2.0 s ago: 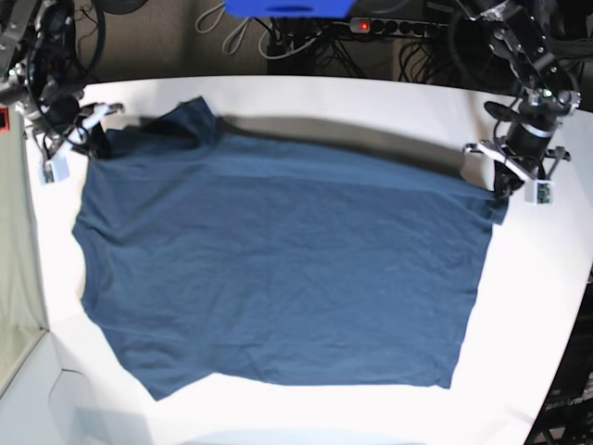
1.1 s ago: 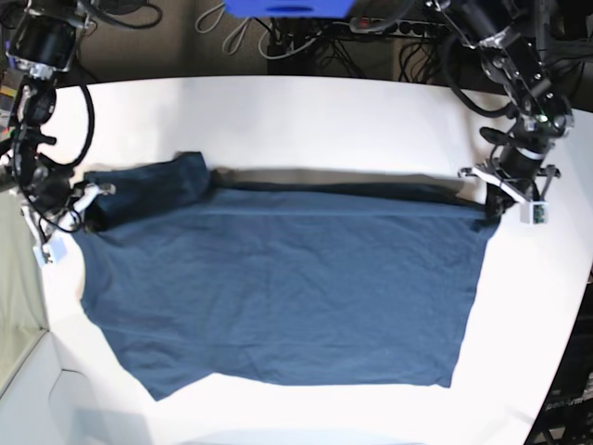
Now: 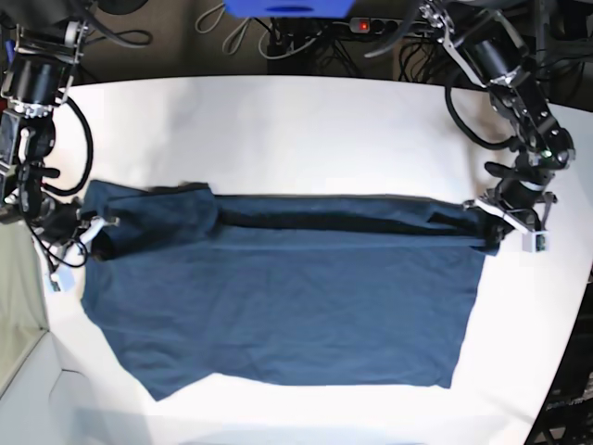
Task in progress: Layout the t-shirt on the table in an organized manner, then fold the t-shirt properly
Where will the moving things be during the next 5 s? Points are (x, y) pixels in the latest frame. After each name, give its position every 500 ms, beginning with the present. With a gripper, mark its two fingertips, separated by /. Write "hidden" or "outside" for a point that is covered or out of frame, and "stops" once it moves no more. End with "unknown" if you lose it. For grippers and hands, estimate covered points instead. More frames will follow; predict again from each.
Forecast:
dark blue t-shirt: (277, 286) (277, 286) (277, 286) (277, 286) (277, 286) (277, 286) (277, 286) (277, 286) (277, 286) (280, 293) (283, 301)
robot's left gripper: (490, 240)/(488, 240) (489, 239)/(488, 239) (482, 239)/(478, 239) (519, 244)/(472, 246) (502, 215)/(458, 219) (495, 227)/(452, 233) (460, 227)/(459, 227) (460, 227)/(459, 227) (460, 227)/(459, 227) (477, 228)/(476, 228) (498, 294)/(496, 294)
robot's right gripper: (111, 259)/(110, 259) (111, 263)/(110, 263) (112, 261)/(111, 261) (114, 241)/(88, 246) (132, 216)/(106, 220) (137, 207)/(113, 209) (119, 208)/(95, 209) (113, 194)/(90, 195) (106, 195)/(96, 194) (97, 182)/(95, 182) (71, 269)/(69, 269)

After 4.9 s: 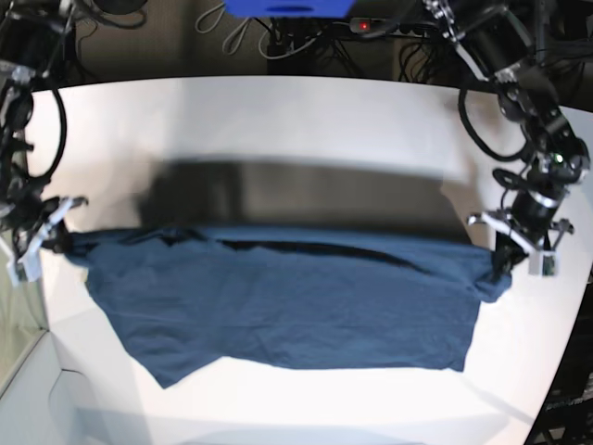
dark blue t-shirt: (283, 299) (283, 306) (287, 295) (291, 243) (289, 208) (289, 201) stops
robot's left gripper: (500, 272)/(498, 272) (499, 295)/(498, 295) (514, 267)/(512, 267) (506, 181)/(504, 181) (493, 124)/(491, 123) (491, 120)/(489, 119) (527, 141)/(500, 135) (544, 278)/(517, 278) (518, 307)/(477, 305) (514, 285)/(474, 282) (511, 275)/(471, 272)
robot's right gripper: (69, 251)/(67, 252) (80, 279)/(78, 279) (80, 242)/(78, 243) (93, 160)/(91, 161) (97, 109)/(94, 110) (106, 103)/(84, 110) (70, 133)/(47, 139) (89, 280)/(66, 284) (125, 309)/(106, 308) (147, 299)/(127, 298) (143, 295)/(129, 295)

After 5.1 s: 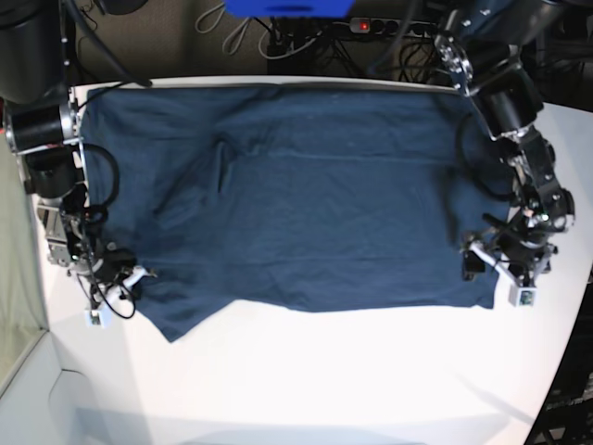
dark blue t-shirt: (289, 200) (289, 200) (289, 200) (289, 200) (289, 200) (288, 198) (289, 190) (290, 181) (291, 172) (291, 163) (291, 156)
robot's left gripper: (502, 280)/(463, 279) (502, 288)/(468, 295) (502, 284)/(469, 292) (476, 285)/(465, 286) (468, 289)/(467, 289) (464, 289)/(463, 289) (478, 282)/(477, 282) (482, 260)/(481, 260) (496, 245)/(495, 244) (503, 235)/(502, 235) (503, 216)/(502, 216)
robot's right gripper: (139, 293)/(133, 293) (138, 290)/(136, 290) (138, 289)/(136, 289) (138, 289)/(136, 289) (144, 295)/(142, 295) (126, 299)/(125, 298) (112, 282)/(110, 282) (106, 257)/(104, 257) (110, 234)/(109, 234) (104, 223)/(102, 223) (108, 201)/(106, 201)

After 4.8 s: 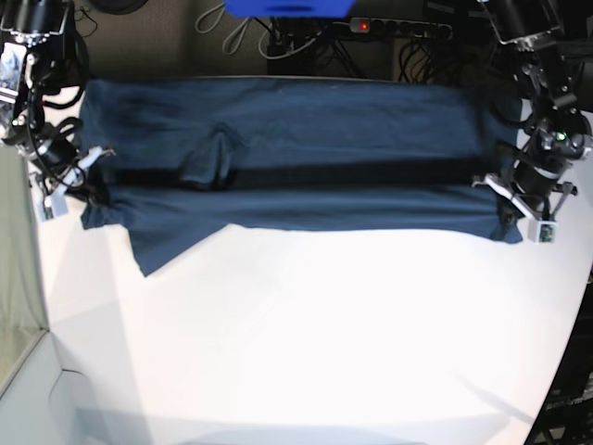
dark blue t-shirt: (291, 159) (290, 152) (286, 144) (283, 140) stops
robot's left gripper: (503, 222)/(502, 221) (502, 207)/(501, 206) (498, 189)/(497, 189) (501, 192)/(500, 192) (489, 180)/(488, 180) (481, 189)/(480, 189) stops
robot's right gripper: (107, 205)/(105, 206) (109, 192)/(107, 192) (105, 193)/(103, 193) (87, 190)/(85, 190) (97, 175)/(95, 176) (105, 165)/(103, 165) (111, 156)/(96, 162) (67, 172)/(45, 176) (116, 233)/(93, 241) (148, 234)/(126, 241) (141, 232)/(140, 232)

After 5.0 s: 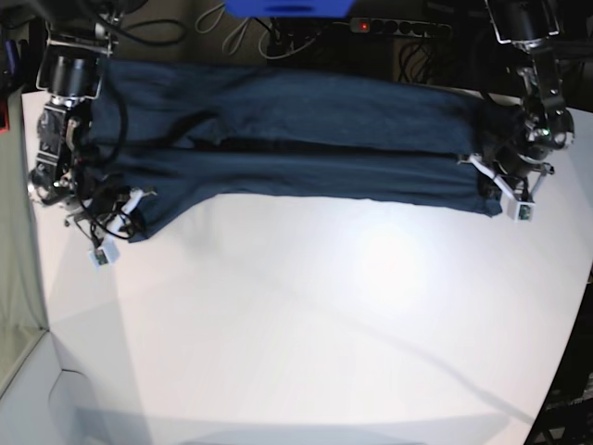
dark blue t-shirt: (281, 138) (280, 138) (281, 135) (282, 134) (282, 131) (286, 130) (291, 131) (293, 133) (295, 138) (298, 143) (285, 142)
robot's left gripper: (480, 189)/(479, 189) (480, 189)/(479, 189) (480, 189)/(479, 189) (480, 189)/(479, 189) (493, 187)/(465, 183) (520, 177)/(491, 174) (520, 160)/(492, 157) (521, 150)/(493, 148) (518, 153)/(492, 154) (507, 172)/(504, 172) (473, 181)/(471, 181)
robot's right gripper: (141, 232)/(140, 232) (104, 216)/(101, 216) (94, 149)/(92, 150) (100, 124)/(98, 124) (102, 122)/(100, 122) (112, 125)/(110, 125) (121, 131)/(119, 131) (122, 132)/(121, 132) (122, 132)/(120, 133) stops

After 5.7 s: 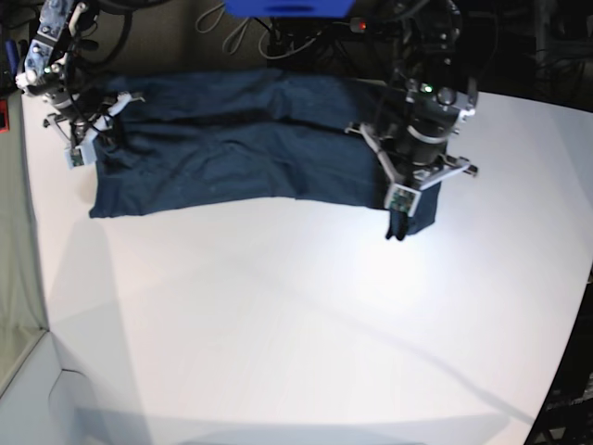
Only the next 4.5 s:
dark blue t-shirt: (262, 142) (249, 144) (239, 146) (236, 146) (237, 145) (233, 150) (232, 151) (232, 153) (239, 166) (246, 174)
robot's left gripper: (381, 181)/(378, 180) (276, 173)/(273, 171) (245, 153)/(242, 151) (232, 153)/(229, 150) (276, 172)/(250, 149) (355, 176)/(329, 159) (353, 180)/(327, 164) (362, 206)/(333, 189) (396, 191)/(369, 178) (394, 191)/(366, 179)
robot's right gripper: (124, 139)/(122, 139) (126, 141)/(124, 141) (126, 141)/(124, 141) (126, 141)/(124, 141) (129, 141)/(127, 141) (128, 153)/(102, 160) (116, 155)/(84, 160) (131, 157)/(101, 160) (137, 174)/(110, 174) (153, 183)/(149, 184)

